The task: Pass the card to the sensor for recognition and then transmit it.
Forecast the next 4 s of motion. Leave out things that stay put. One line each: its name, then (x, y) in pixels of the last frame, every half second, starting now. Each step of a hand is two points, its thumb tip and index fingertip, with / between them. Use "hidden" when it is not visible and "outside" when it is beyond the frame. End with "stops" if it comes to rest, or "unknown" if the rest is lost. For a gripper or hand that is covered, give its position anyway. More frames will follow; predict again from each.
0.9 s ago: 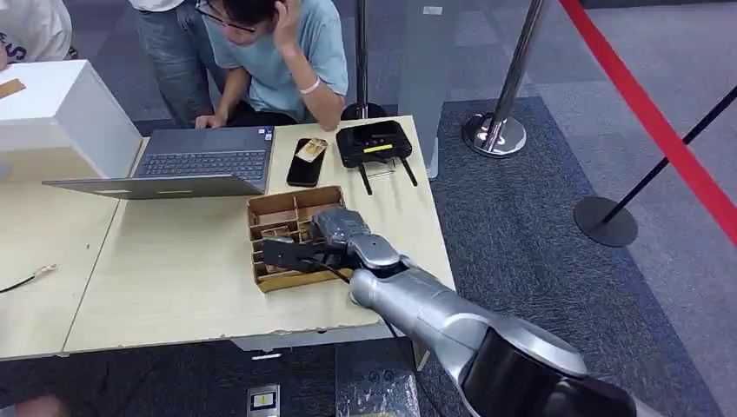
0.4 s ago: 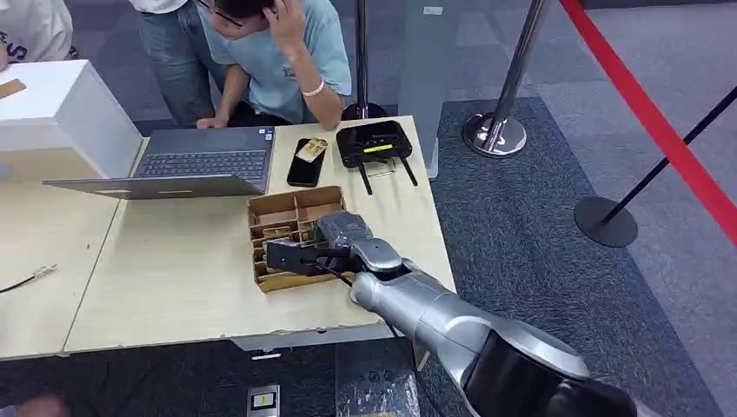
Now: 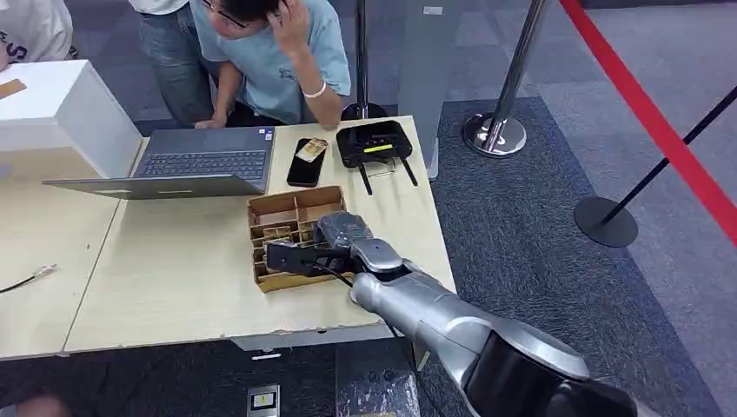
five-fingered robot hand: (316, 245)/(314, 233) (313, 247)/(312, 234) (312, 245)/(311, 234) (305, 207)/(303, 195) (303, 166)/(303, 152) (313, 141)/(313, 127) (319, 136)/(319, 121) (324, 135)/(324, 121) (328, 135)/(328, 120)
human hand on the right: (274, 20)/(275, 3) (275, 14)/(278, 1) (287, 14)/(289, 0) (284, 9)/(286, 0) (284, 14)/(287, 0) (294, 57)/(300, 42) (305, 80)/(311, 67) (316, 98)/(322, 88) (325, 113)/(330, 105)

